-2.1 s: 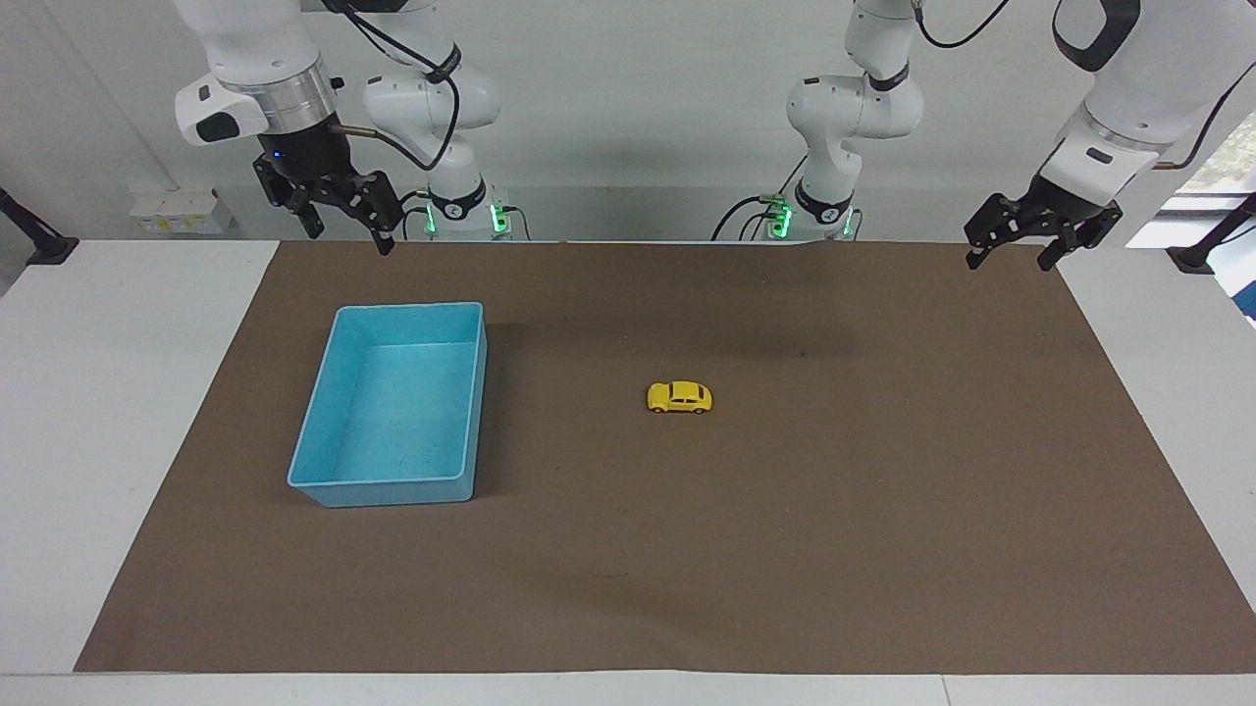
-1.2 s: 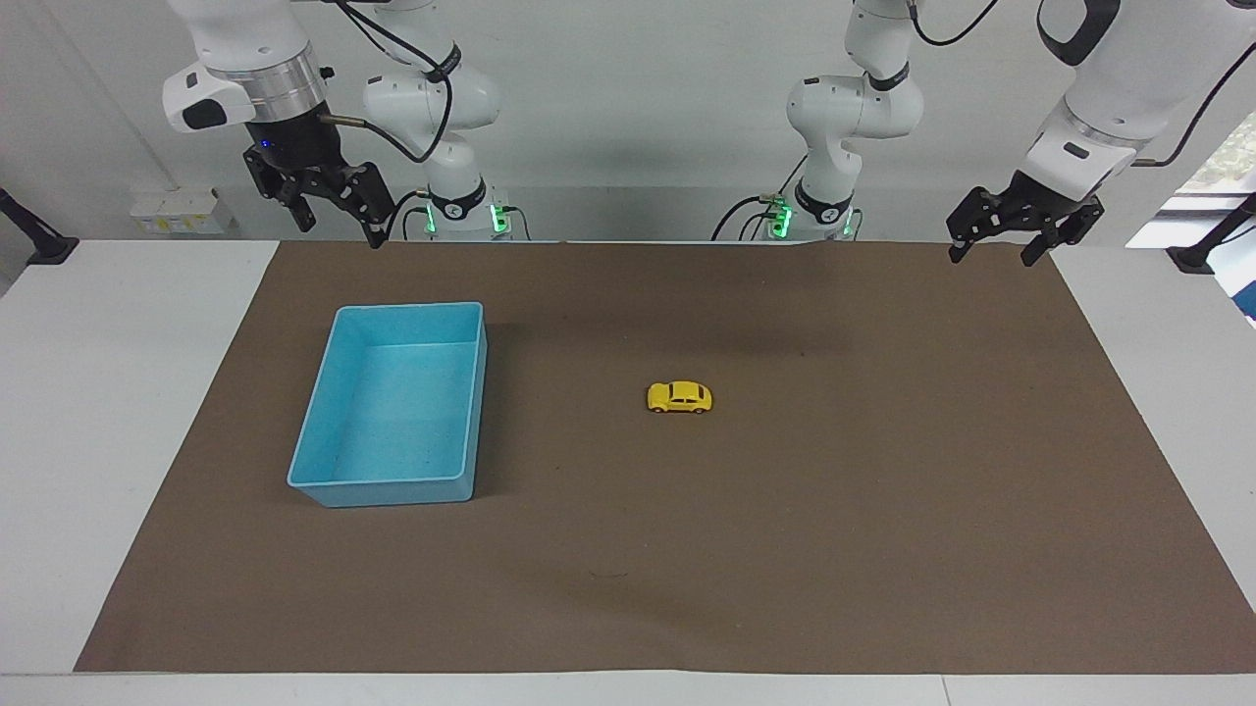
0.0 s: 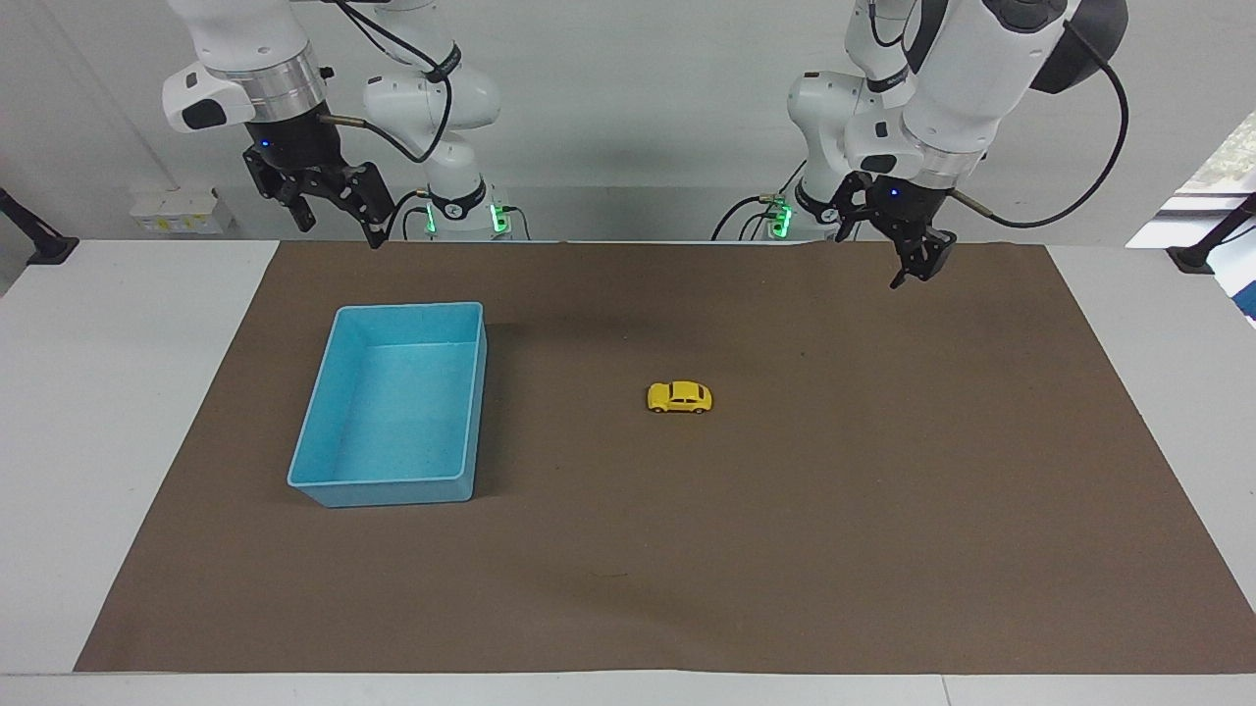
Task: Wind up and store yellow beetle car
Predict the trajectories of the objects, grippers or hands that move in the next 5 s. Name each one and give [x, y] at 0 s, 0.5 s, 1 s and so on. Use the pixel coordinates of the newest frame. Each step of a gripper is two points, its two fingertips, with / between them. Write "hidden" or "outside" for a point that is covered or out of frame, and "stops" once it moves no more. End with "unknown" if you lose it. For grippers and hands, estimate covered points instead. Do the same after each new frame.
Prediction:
yellow toy beetle car: [679, 398] [679, 398] [679, 398] [679, 398] [679, 398] [679, 398] [684, 394] [697, 394] [728, 395] [764, 397] [773, 398]
robot's left gripper: [844, 241]/[894, 284] [837, 266]/[862, 317] [785, 327]/[801, 376] [717, 356]/[728, 402] [690, 369]/[701, 412] [674, 371]/[684, 410] [678, 384]/[684, 404] [692, 383]/[698, 403] [726, 383]/[731, 404] [765, 386]/[770, 406] [784, 387]/[790, 409]

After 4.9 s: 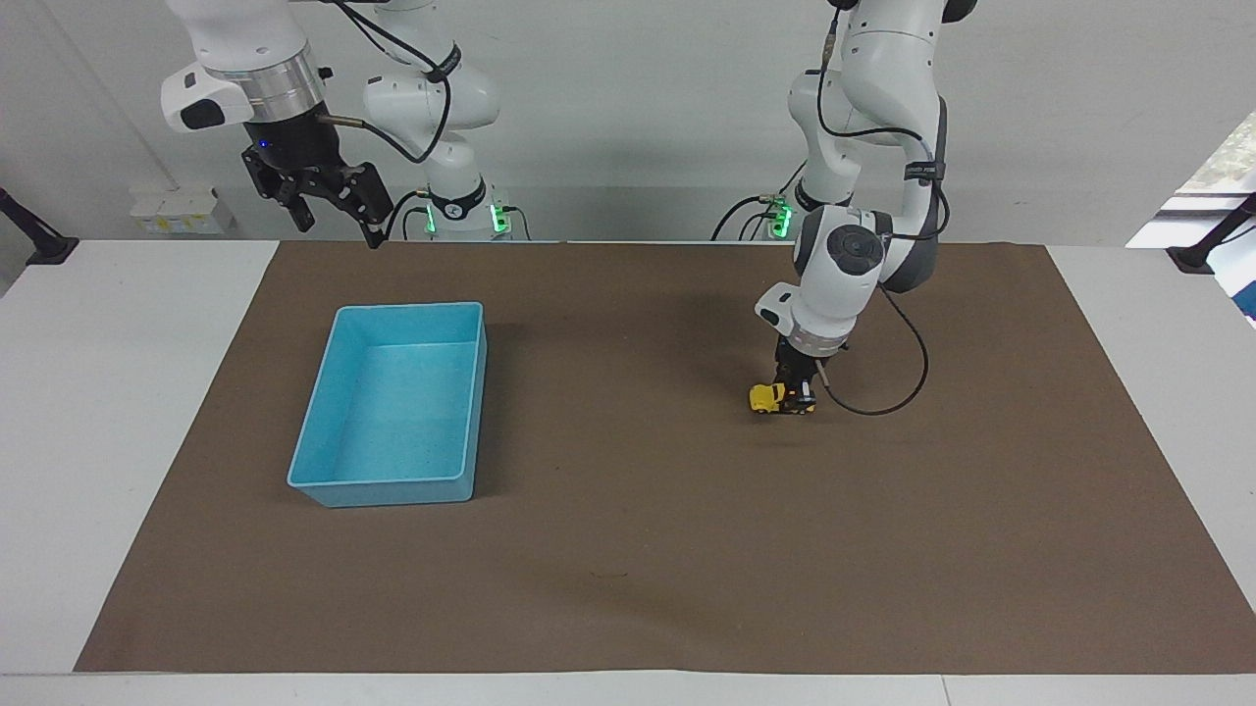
yellow toy beetle car: [781, 398] [747, 398] [587, 396] [524, 394] stops
robot's left gripper: [781, 387]/[786, 408] [799, 372]/[813, 417] [829, 361]/[862, 405] [859, 366]/[919, 394] [908, 357]/[976, 364] [984, 343]/[1050, 343] [972, 296]/[1040, 300] [979, 294]/[1047, 296] [1000, 293]/[1068, 292] stops
robot's right gripper: [309, 226]/[375, 242] [309, 226]/[375, 242] [309, 226]/[375, 242] [309, 226]/[375, 242] [303, 226]/[368, 243] [315, 232]/[387, 234] [324, 238]/[399, 217] [359, 249]/[413, 207] [419, 273]/[451, 225] [459, 308]/[476, 259] [481, 350]/[491, 303]

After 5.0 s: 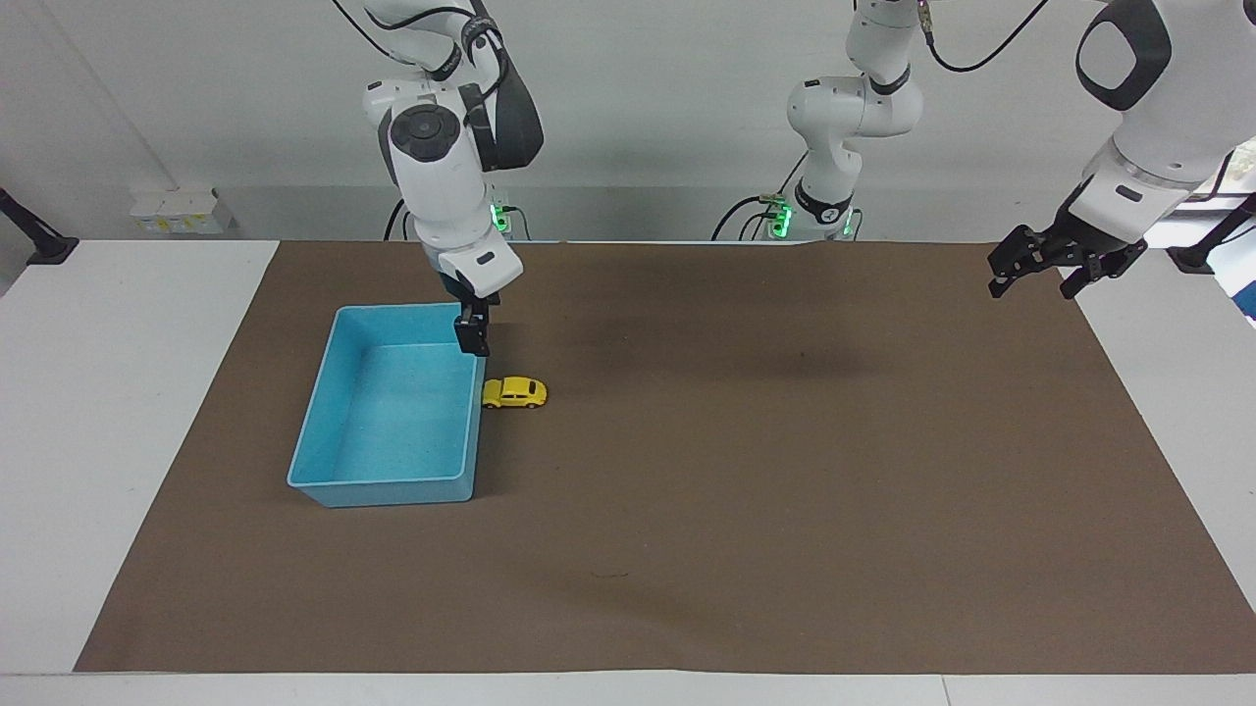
yellow toy beetle car: [514, 394] [514, 394] [514, 394] [514, 394] [518, 392] [529, 387] [504, 368] [445, 367] [412, 371] [402, 381] [408, 393]
robot's right gripper: [481, 351]/[491, 303] [494, 371]/[502, 325] [509, 397]/[514, 352] [511, 410]/[513, 371] [515, 404]/[516, 384] [529, 398]/[529, 377] [501, 379]/[503, 356] [440, 377]/[442, 353] [401, 379]/[404, 355] [400, 392]/[403, 370] [405, 406]/[408, 384]

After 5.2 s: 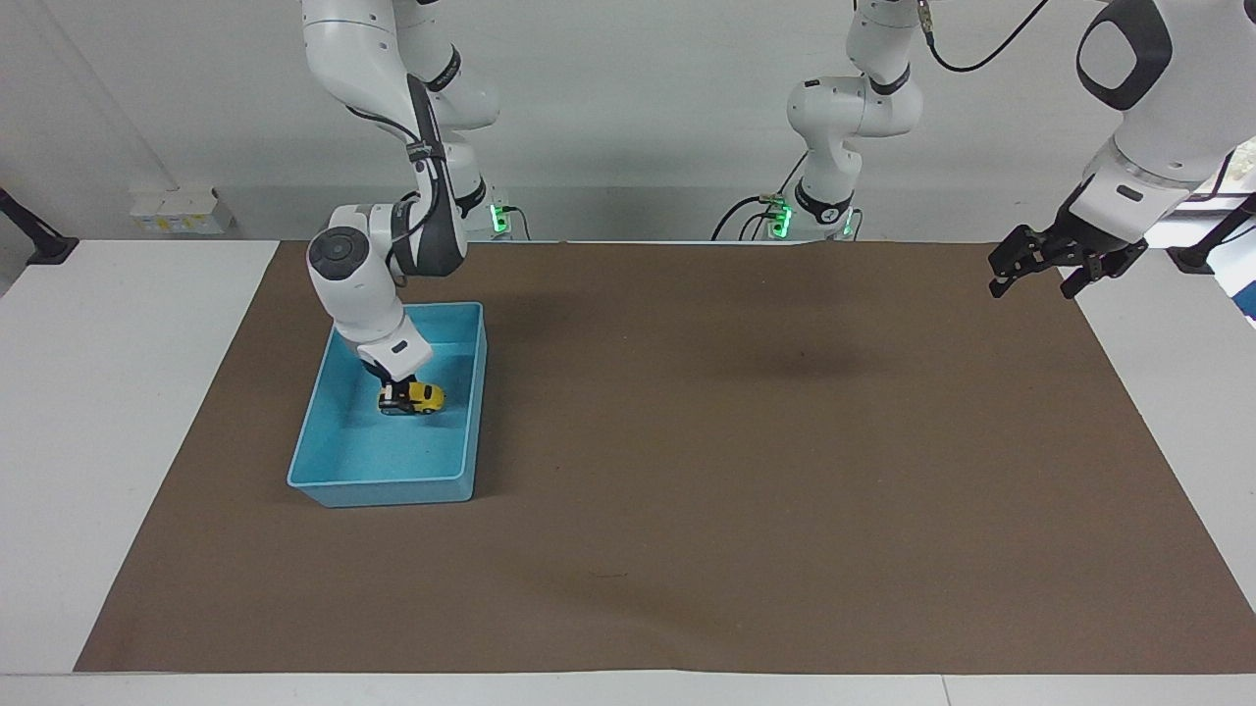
robot's right gripper: [406, 408]/[409, 386] [402, 417]/[409, 372] [400, 406]/[417, 358] [375, 369]/[418, 324] [350, 321]/[416, 293] [338, 275]/[410, 264] [316, 251]/[388, 248] [310, 238]/[381, 237] [305, 237]/[377, 237] [296, 237]/[369, 236] [288, 235]/[361, 236]

